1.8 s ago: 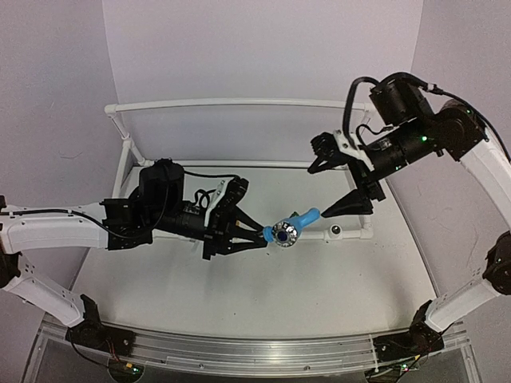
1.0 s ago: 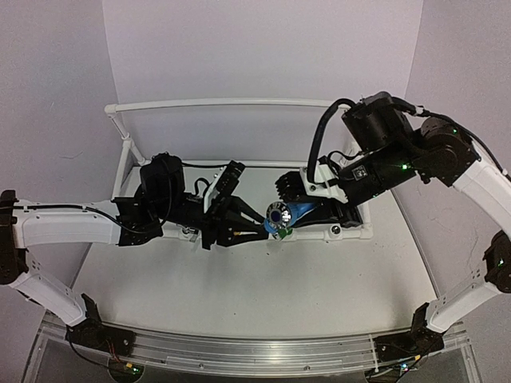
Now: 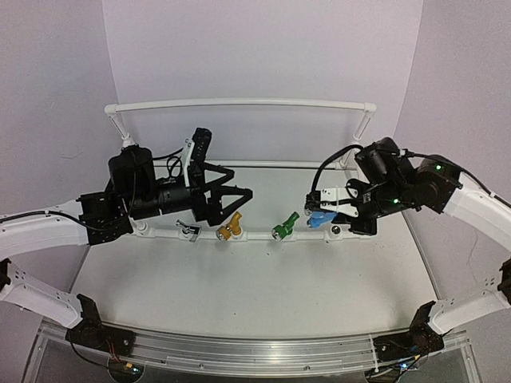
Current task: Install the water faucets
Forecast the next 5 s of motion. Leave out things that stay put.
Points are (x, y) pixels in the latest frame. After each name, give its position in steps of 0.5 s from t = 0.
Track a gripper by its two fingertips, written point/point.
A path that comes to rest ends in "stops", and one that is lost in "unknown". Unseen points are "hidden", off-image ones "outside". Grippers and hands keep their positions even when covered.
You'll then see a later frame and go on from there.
blue faucet: (323, 217) (326, 219) (329, 222) (332, 224) stops
left gripper: (252, 193)/(234, 173) (250, 192)/(230, 175) (249, 191)/(225, 177) (247, 190)/(221, 179) stops
right gripper: (331, 223)/(327, 212) (333, 225)/(330, 215) (336, 226)/(332, 217) (338, 228)/(334, 219) stops

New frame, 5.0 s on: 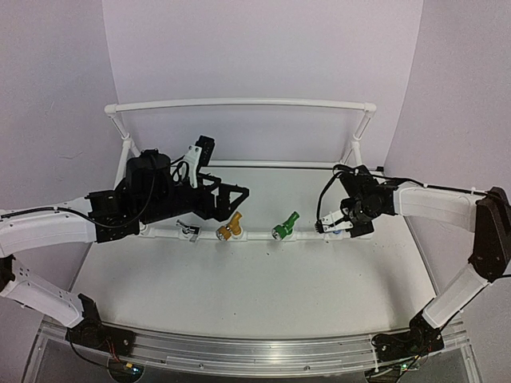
blue faucet: (334, 227) (334, 225) (334, 223) (333, 221) (334, 219) (333, 222) (331, 221) (330, 213) (323, 193) (310, 206) (305, 214)
left gripper: (249, 191)/(222, 180) (249, 191)/(221, 180) (248, 190)/(220, 179) (247, 188)/(219, 178) (247, 186)/(219, 176) (247, 184)/(218, 174) (246, 184)/(217, 174) (245, 186)/(215, 175) (250, 205)/(227, 183) (267, 241)/(259, 202) (288, 244)/(281, 214)
right gripper: (340, 231)/(335, 222) (340, 230)/(336, 221) (339, 230)/(336, 220) (336, 228)/(337, 218) (335, 225)/(338, 216) (335, 237)/(336, 221) (333, 241)/(334, 221) (332, 233)/(334, 215) (328, 216)/(332, 201) (320, 232)/(322, 215) (317, 242)/(318, 219)

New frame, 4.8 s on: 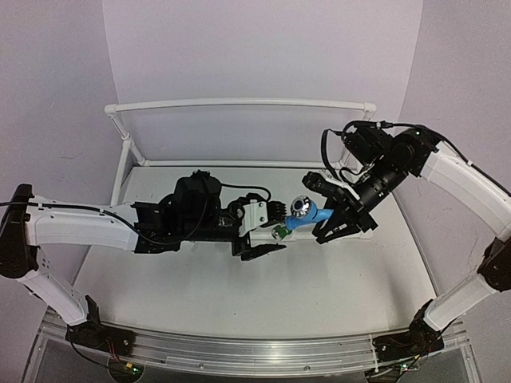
blue faucet: (305, 214) (306, 215) (306, 215) (303, 210) (302, 205) (303, 203) (321, 218) (336, 231) (334, 230) (334, 227) (331, 227)
left gripper: (287, 247)/(279, 212) (292, 240)/(285, 218) (295, 235)/(289, 221) (293, 233)/(289, 218) (294, 230)/(290, 215) (297, 227)/(293, 212) (284, 219)/(269, 199) (272, 212)/(245, 187) (270, 212)/(242, 190) stops
right gripper: (317, 241)/(319, 222) (318, 244)/(317, 214) (322, 239)/(316, 204) (317, 225)/(310, 199) (305, 221)/(305, 199) (301, 222)/(304, 203) (320, 230)/(320, 215) (338, 238)/(335, 227) (338, 236)/(334, 226) (340, 232)/(335, 223) (337, 232)/(332, 223)

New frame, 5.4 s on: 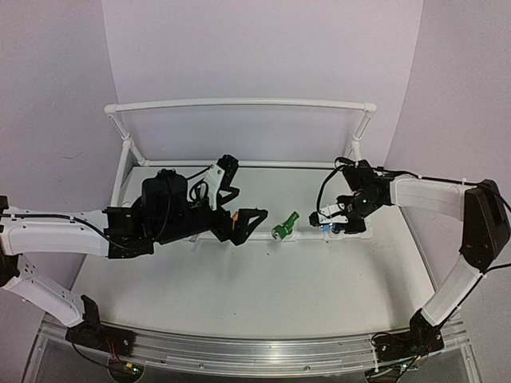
blue faucet: (328, 226) (333, 223) (334, 223) (338, 222) (337, 221) stops
left gripper: (267, 211)/(240, 190) (267, 210)/(238, 189) (267, 210)/(238, 188) (267, 210)/(238, 188) (267, 210)/(238, 188) (267, 210)/(238, 188) (266, 210)/(238, 188) (264, 210)/(234, 188) (248, 197)/(218, 181) (225, 178)/(200, 163) (202, 160)/(182, 145)
right gripper: (333, 231)/(329, 222) (337, 229)/(334, 219) (337, 230)/(335, 220) (340, 229)/(339, 219) (338, 229)/(338, 219) stops

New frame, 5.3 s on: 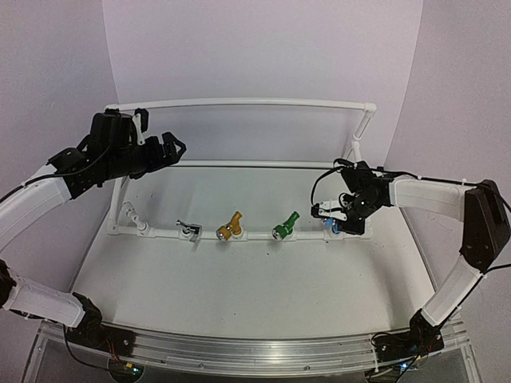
blue faucet: (333, 223) (334, 225) (335, 227) (336, 230) (337, 231) (336, 227) (336, 222) (340, 221) (344, 221) (346, 223) (348, 224)
left gripper: (186, 148)/(170, 133) (178, 146)/(161, 132) (176, 146)/(158, 132) (174, 145)/(156, 131) (173, 145)/(156, 131) (172, 146)/(155, 131) (171, 147)/(155, 133) (171, 149)/(154, 135) (170, 151)/(154, 137) (171, 154)/(156, 139) (172, 156)/(157, 141)
right gripper: (338, 229)/(335, 219) (339, 230)/(336, 221) (340, 232)/(337, 223) (341, 235)/(338, 226) (342, 236)/(339, 227) (338, 232)/(338, 223) (335, 228)/(338, 220) (336, 229)/(340, 221) (336, 230)/(342, 223) stops

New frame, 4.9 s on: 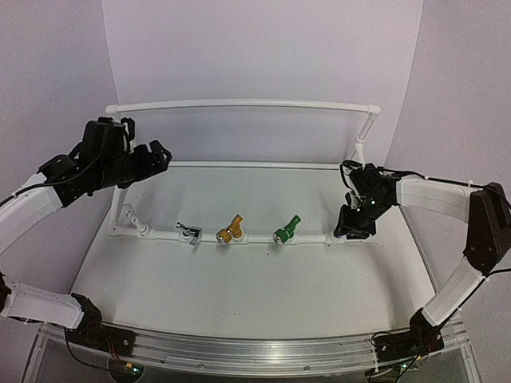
blue faucet: (348, 224) (347, 224) (348, 228) (347, 225) (346, 222) (343, 222) (339, 223) (339, 224) (341, 221) (332, 189) (322, 153)
left gripper: (172, 156)/(157, 141) (172, 156)/(157, 141) (172, 156)/(158, 142) (172, 155)/(158, 141) (170, 155)/(155, 141) (167, 155)/(152, 141) (167, 155)/(152, 141) (167, 155)/(152, 141) (166, 154)/(151, 141) (189, 155)/(180, 146) (216, 157)/(213, 152)
right gripper: (335, 235)/(343, 227) (336, 229)/(342, 222) (340, 237)/(339, 226) (341, 237)/(336, 226) (340, 235)/(335, 225) (338, 235)/(333, 226) (336, 237)/(331, 227) (337, 237)/(332, 227) (338, 231)/(332, 222) (324, 198)/(320, 191) (309, 160)/(307, 156)

